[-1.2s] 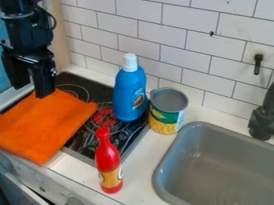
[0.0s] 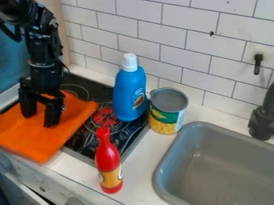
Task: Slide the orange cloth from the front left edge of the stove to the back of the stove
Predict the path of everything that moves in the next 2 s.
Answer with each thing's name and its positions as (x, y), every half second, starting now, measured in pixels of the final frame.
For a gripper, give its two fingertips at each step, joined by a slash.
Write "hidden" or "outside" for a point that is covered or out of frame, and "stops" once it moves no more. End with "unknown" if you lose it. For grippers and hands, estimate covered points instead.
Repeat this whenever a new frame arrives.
orange cloth: (41, 122) (52, 106) (64, 92) (76, 85) (78, 88)
black robot gripper: (29, 116)/(51, 125) (42, 102)/(62, 109) (56, 89)/(75, 94) (69, 81)/(87, 87) (72, 83)/(90, 89)

